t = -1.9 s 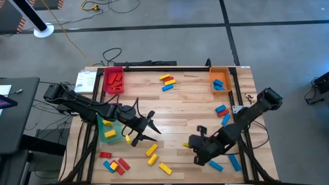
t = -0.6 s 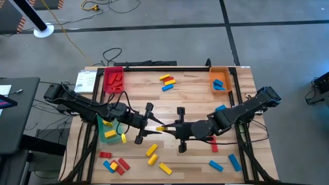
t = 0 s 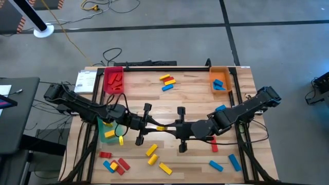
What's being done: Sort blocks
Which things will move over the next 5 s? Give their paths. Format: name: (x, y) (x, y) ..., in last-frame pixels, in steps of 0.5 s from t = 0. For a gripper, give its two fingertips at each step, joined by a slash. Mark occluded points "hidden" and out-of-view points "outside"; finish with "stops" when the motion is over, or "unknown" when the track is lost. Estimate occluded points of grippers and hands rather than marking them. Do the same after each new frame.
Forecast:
yellow block: (162, 128) (157, 126) (139, 126) (114, 129) (109, 132) (110, 131) stops
robot's left gripper: (163, 128)/(163, 131) (162, 127)/(161, 129) (144, 121)/(143, 123) (120, 122)/(120, 124) (111, 122)/(111, 124) (108, 123)/(108, 125) (112, 126)/(112, 131) (121, 137)/(120, 144) (115, 153)/(113, 160) (108, 160)/(105, 168) (109, 159)/(105, 167)
robot's right gripper: (163, 129)/(163, 126) (173, 130)/(174, 121) (183, 130)/(184, 122) (186, 132)/(187, 125) (186, 133)/(187, 125) (186, 134)/(187, 126) (186, 134)/(187, 126) (185, 134)/(187, 126) (184, 134)/(185, 127) stops

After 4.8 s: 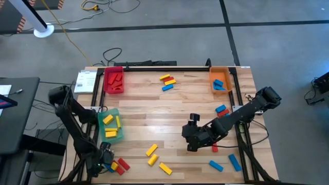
blue block: (109, 166) (112, 166) (115, 165) (133, 147) (148, 138) (151, 140) (151, 142) (151, 142) (153, 140) (153, 141) (154, 143)
small yellow cube: (114, 166) (116, 163) (118, 161) stops
red block: (118, 168) (120, 165) (122, 163) stops
robot's left gripper: (107, 161)/(104, 169) (110, 159)/(107, 165) (109, 161)/(107, 164) (131, 142)/(130, 146) (147, 132)/(146, 136) (150, 136)/(148, 140) (149, 138)/(147, 141) (151, 137)/(149, 141) (152, 135)/(150, 139) stops
robot's right gripper: (182, 135)/(183, 127) (182, 134)/(183, 127) (181, 134)/(182, 126) (171, 137)/(170, 129) (163, 138)/(162, 130) (161, 145)/(158, 137) (158, 145)/(155, 137) (157, 146)/(154, 138) (156, 144)/(154, 139) (156, 144)/(154, 141) (158, 147)/(157, 145)

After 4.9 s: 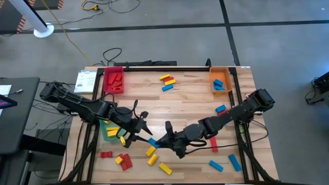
blue block: (154, 143) hidden hidden hidden hidden hidden hidden hidden (223, 91) hidden hidden
robot's left gripper: (152, 135)/(149, 141) (145, 125)/(142, 131) (143, 133)/(141, 139) (144, 138)/(142, 144) (144, 145)/(141, 151) (148, 146)/(146, 151) (147, 146)/(146, 152) (148, 145)/(146, 151) (147, 146)/(146, 152) (148, 146)/(147, 152) (149, 146)/(148, 156)
robot's right gripper: (157, 146)/(156, 144) (165, 132)/(165, 130) (188, 107)/(188, 105) (201, 90)/(202, 89) (210, 83)/(211, 81) (217, 84)/(218, 82) (217, 86)/(219, 85) (217, 88)/(220, 86) (215, 88)/(221, 84) (213, 84)/(219, 80) (207, 90)/(212, 84)

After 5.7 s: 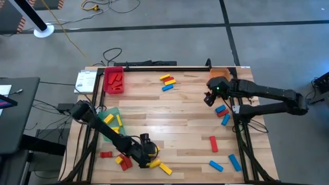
red block: (213, 144) (213, 144) (213, 144) (213, 144) (213, 144) (213, 144) (213, 145) hidden hidden (178, 138) (179, 137)
robot's left gripper: (153, 144)/(153, 154) (153, 140)/(153, 150) (155, 142)/(155, 152) (156, 142)/(155, 152) (158, 142)/(156, 152) (159, 140)/(157, 150) (160, 138)/(159, 148) (173, 135)/(171, 146) (178, 133)/(176, 144) (179, 134)/(177, 141) (179, 135)/(178, 141)
robot's right gripper: (204, 93)/(209, 88) (203, 99)/(206, 93) (203, 113)/(206, 106) (209, 129)/(213, 123) (214, 141)/(219, 136) (211, 149)/(217, 144) (213, 147)/(215, 145) (196, 145)/(197, 144) (179, 142)/(179, 140) (178, 139)/(178, 137) (178, 139)/(179, 137)

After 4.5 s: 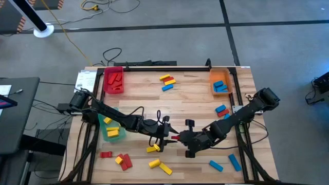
red block: (178, 138) (179, 137) (179, 137) (174, 126) (140, 84) hidden hidden hidden hidden hidden hidden
red block: (223, 113) (223, 113) (223, 113) (223, 113) (223, 113) (223, 113) (223, 113) (223, 113) (223, 113) (223, 113) (213, 116)
robot's left gripper: (179, 134)/(177, 141) (179, 135)/(178, 141) (179, 138)/(178, 140) (173, 126)/(172, 128) (140, 85)/(141, 87) (116, 73)/(118, 74) (113, 77)/(114, 79) (114, 78)/(117, 81) (121, 80)/(124, 85) (126, 84)/(129, 89) (129, 88)/(132, 93)
robot's right gripper: (178, 139)/(178, 137) (178, 139)/(179, 137) (178, 139)/(178, 136) (188, 137)/(190, 129) (195, 138)/(197, 130) (204, 138)/(208, 132) (214, 131)/(220, 126) (220, 127)/(227, 123) (220, 118)/(227, 115) (214, 117)/(220, 115) (214, 112)/(220, 112)

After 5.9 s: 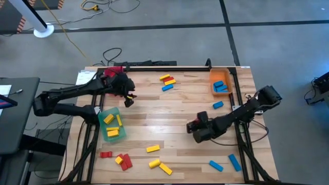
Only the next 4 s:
robot's left gripper: (135, 91)/(137, 96) (140, 103)/(140, 109) (142, 125)/(140, 132) (147, 141)/(144, 148) (151, 149)/(150, 156) (151, 148)/(150, 155) (153, 144)/(152, 153) (152, 145)/(152, 153) (148, 142)/(147, 145)
robot's right gripper: (189, 122)/(195, 121) (182, 137)/(186, 132) (185, 152)/(186, 145) stops

